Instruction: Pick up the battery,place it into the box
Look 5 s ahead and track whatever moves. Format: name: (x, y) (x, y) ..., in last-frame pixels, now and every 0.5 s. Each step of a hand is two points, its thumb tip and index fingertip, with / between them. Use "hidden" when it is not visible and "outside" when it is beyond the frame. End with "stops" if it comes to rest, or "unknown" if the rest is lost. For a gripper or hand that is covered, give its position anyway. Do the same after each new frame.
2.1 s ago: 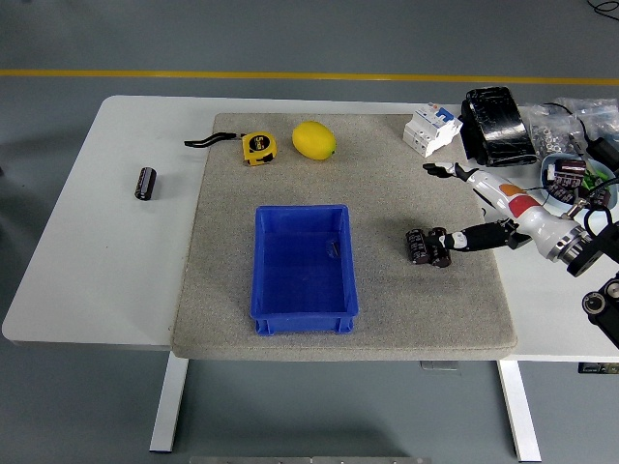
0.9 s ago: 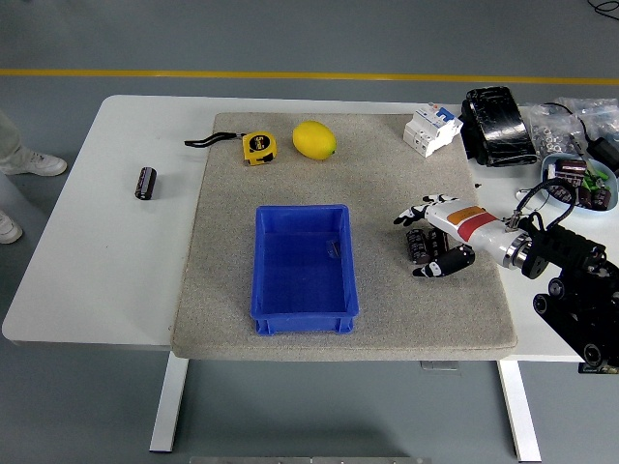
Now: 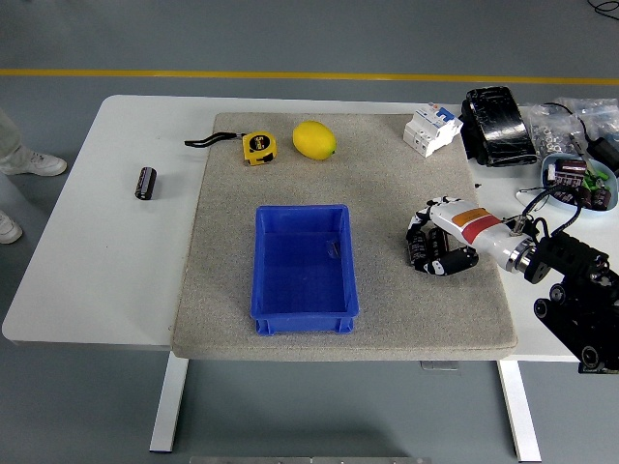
short black cylindrical battery: (418, 247) (409, 238) (361, 214) (293, 236) (290, 277) stops
long dark brown cylindrical battery: (439, 246) (439, 246) (439, 246) (439, 246) (439, 246) (439, 246) (439, 246) (439, 246) (439, 246) (438, 247) (428, 235)
white and black robot hand: (416, 266)/(408, 238) (410, 257)/(398, 225) (361, 235)/(350, 201) (300, 252)/(280, 212) (315, 268)/(273, 198) (399, 246)/(368, 178) (445, 256)/(419, 198) (440, 265)/(421, 206) (437, 272)/(421, 216) (436, 268)/(427, 228) (425, 254)/(420, 220)

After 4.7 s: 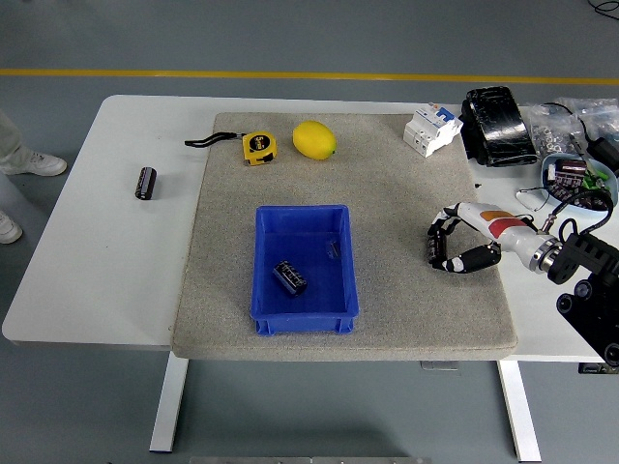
long dark brown cylindrical battery: (437, 247) (421, 227) (387, 216) (319, 251) (311, 276) (318, 276) (330, 276) (314, 276) stops
white and black robot hand: (434, 265)/(429, 233) (419, 246)/(413, 212) (387, 238)/(378, 200) (323, 269)/(303, 225) (330, 272)/(308, 216) (388, 226)/(387, 163) (498, 166)/(511, 120) outside (578, 176)/(561, 179) (599, 181)/(582, 174) (609, 184)/(591, 172)

